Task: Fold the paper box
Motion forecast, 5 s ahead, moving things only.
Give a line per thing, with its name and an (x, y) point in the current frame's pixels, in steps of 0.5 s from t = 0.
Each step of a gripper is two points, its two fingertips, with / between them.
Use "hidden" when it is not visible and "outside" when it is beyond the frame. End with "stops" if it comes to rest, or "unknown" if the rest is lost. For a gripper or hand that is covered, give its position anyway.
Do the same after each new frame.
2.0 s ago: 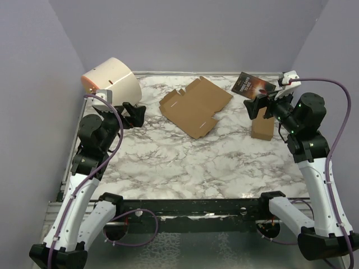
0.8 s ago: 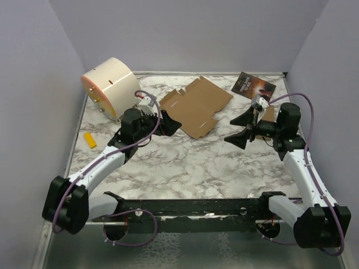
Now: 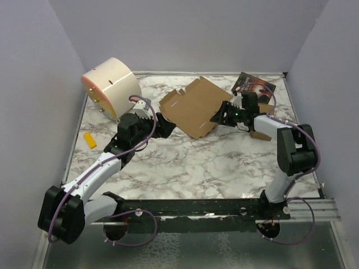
flat brown cardboard box blank: (195, 106) (194, 107) (191, 117) (188, 128) (187, 135) (187, 135) (186, 133) (190, 132) (193, 131) (194, 131) (196, 131)
robot's left gripper: (161, 122)/(175, 125) (161, 124)/(175, 125) (158, 121)/(172, 124) (157, 124)/(172, 126) (147, 127)/(158, 126) (154, 124)/(163, 123) (161, 122)/(162, 122) (167, 111)/(167, 111) (176, 115)/(176, 115) (178, 113)/(178, 113) (180, 112)/(181, 113)
robot's right gripper: (211, 120)/(218, 123) (212, 126)/(213, 127) (216, 130)/(216, 130) (221, 133)/(222, 133) (222, 137)/(222, 136) (221, 137)/(222, 137) (221, 137)/(221, 137) (227, 128)/(229, 115) (228, 125)/(230, 106) (231, 116)/(234, 98) (223, 121)/(224, 112)

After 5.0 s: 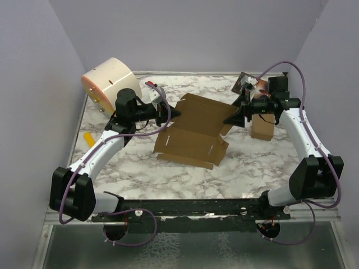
flat brown cardboard box blank: (196, 131) (196, 131) (201, 124) (203, 123) (204, 123) (203, 123) (203, 115) (208, 88) (208, 87) stops
robot's left gripper: (180, 112)/(180, 113) (180, 113)/(181, 113) (161, 111)/(167, 115) (148, 136)/(151, 136) (160, 138)/(163, 139) (163, 138)/(166, 140) (165, 139)/(168, 141) (147, 121)/(160, 136) (142, 106)/(148, 113) (143, 105)/(146, 111) (145, 102)/(146, 108)
robot's right gripper: (223, 121)/(225, 111) (222, 117)/(222, 116) (230, 116)/(230, 115) (233, 115)/(233, 115) (233, 116)/(233, 115) (233, 116)/(233, 115) (234, 112)/(234, 112) (247, 81)/(248, 80) (248, 75)/(248, 74) stops

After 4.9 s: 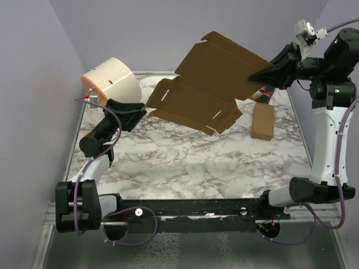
flat brown cardboard box blank: (209, 85) (209, 85) (209, 85) (209, 85) (210, 85) (209, 90) (208, 99) (207, 105) (205, 109) stops
robot's left gripper: (143, 103)/(145, 109) (153, 106)/(154, 113) (157, 108)/(158, 113) (160, 109)/(160, 110) (160, 109)/(160, 110) (133, 106)/(135, 108) (131, 85)/(134, 94) (166, 82)/(169, 88) (170, 92)/(172, 99) (173, 94)/(173, 104) (177, 96)/(176, 106)
robot's right gripper: (249, 77)/(249, 75) (249, 77)/(249, 76) (249, 78)/(249, 77) (249, 79)/(248, 78) (249, 80)/(248, 79) (248, 85)/(248, 84) (245, 94)/(245, 92) (243, 100)/(243, 99) (242, 103)/(242, 101) stops

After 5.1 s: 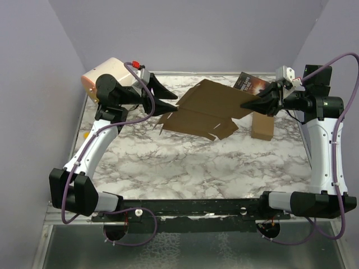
flat brown cardboard box blank: (206, 110) (206, 109) (206, 109) (205, 109) (208, 88) (208, 74) (208, 73) (209, 73) (210, 74) (208, 86) (206, 91)
robot's left gripper: (178, 97)/(177, 107) (181, 100)/(181, 109) (183, 103)/(183, 104) (180, 92)/(180, 104) (131, 93)/(136, 96) (155, 109)/(160, 116) (161, 108)/(167, 119) (170, 103)/(173, 105) (174, 101)/(174, 101) (179, 103)/(179, 103) (174, 116)/(178, 116)
robot's right gripper: (241, 104)/(241, 103) (241, 104)/(241, 103) (241, 104)/(241, 102) (240, 104)/(240, 103) (243, 88)/(244, 87) (250, 66)/(250, 65) (252, 66)/(252, 65) (251, 67)/(251, 66) (250, 73)/(250, 72) (239, 95)/(239, 95) (239, 94)/(239, 94)

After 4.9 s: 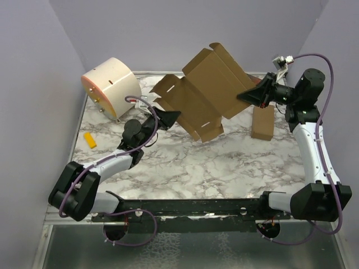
flat brown cardboard box blank: (204, 94) (210, 84) (207, 86) (204, 91) (203, 101) (202, 110) (199, 117) (197, 121) (198, 123) stops
robot's left gripper: (178, 111)/(180, 111) (164, 118)/(172, 120) (174, 110)/(174, 110) (178, 109)/(178, 109) (178, 116)/(178, 116) (180, 128)/(180, 128) (181, 135)/(181, 135) (179, 139)/(179, 139) stops
robot's right gripper: (238, 95)/(238, 94) (244, 89)/(244, 89) (245, 88)/(245, 88) (233, 100)/(233, 100) (233, 101)/(233, 100) (229, 110)/(229, 109) (219, 121)/(220, 121) (222, 120)/(222, 120) (221, 123)/(222, 123) (221, 123)/(222, 123) (219, 126)/(219, 126)

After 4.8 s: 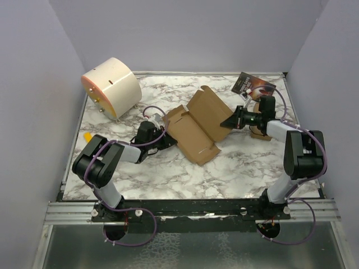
flat brown cardboard box blank: (199, 125) (200, 125) (202, 115) (208, 94) (212, 95) (217, 112) (218, 126) (218, 122) stops
robot's left gripper: (177, 142)/(177, 141) (177, 139)/(177, 139) (166, 129)/(173, 129) (140, 90)/(154, 95) (144, 101)/(149, 104) (156, 116)/(160, 118) (159, 122)/(164, 125) (166, 118)/(171, 122) (177, 120)/(181, 124) (183, 120)/(187, 125) (187, 118)/(192, 125)
robot's right gripper: (220, 124)/(220, 124) (219, 127)/(219, 127) (228, 119)/(229, 119) (238, 95)/(238, 94) (244, 94)/(245, 93) (242, 116)/(242, 115) (239, 126)/(239, 125) (238, 122)/(238, 121) stops

